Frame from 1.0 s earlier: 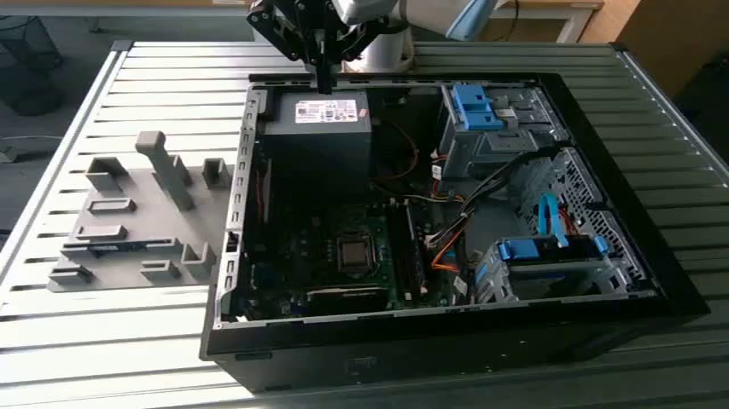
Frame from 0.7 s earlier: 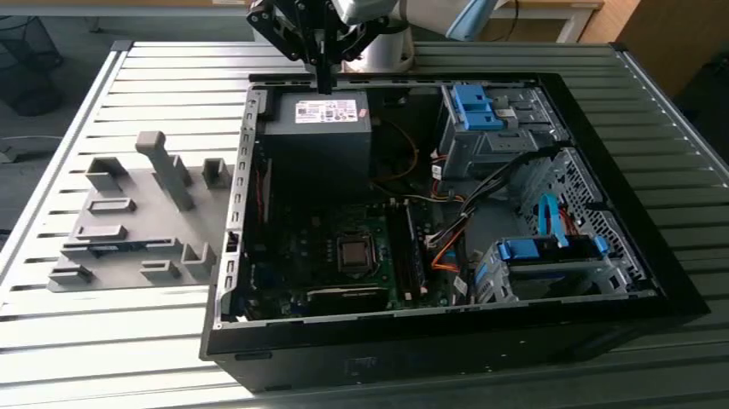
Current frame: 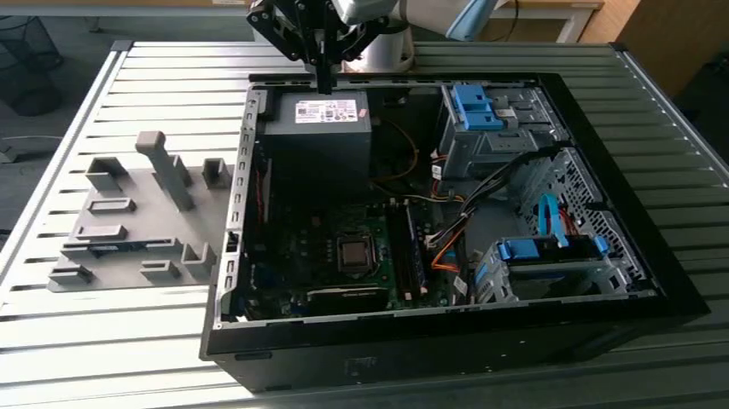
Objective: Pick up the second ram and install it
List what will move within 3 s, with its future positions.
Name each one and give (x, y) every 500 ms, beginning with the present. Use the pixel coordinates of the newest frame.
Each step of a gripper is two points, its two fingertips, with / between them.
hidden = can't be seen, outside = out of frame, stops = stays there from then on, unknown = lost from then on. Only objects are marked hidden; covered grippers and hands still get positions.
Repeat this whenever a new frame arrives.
gripper: (324, 101)/(323, 101) (322, 101)/(322, 101) (315, 101)/(315, 101) (308, 102)/(308, 102) (304, 102)/(303, 102) (299, 102)/(298, 102) (295, 102)/(294, 102)

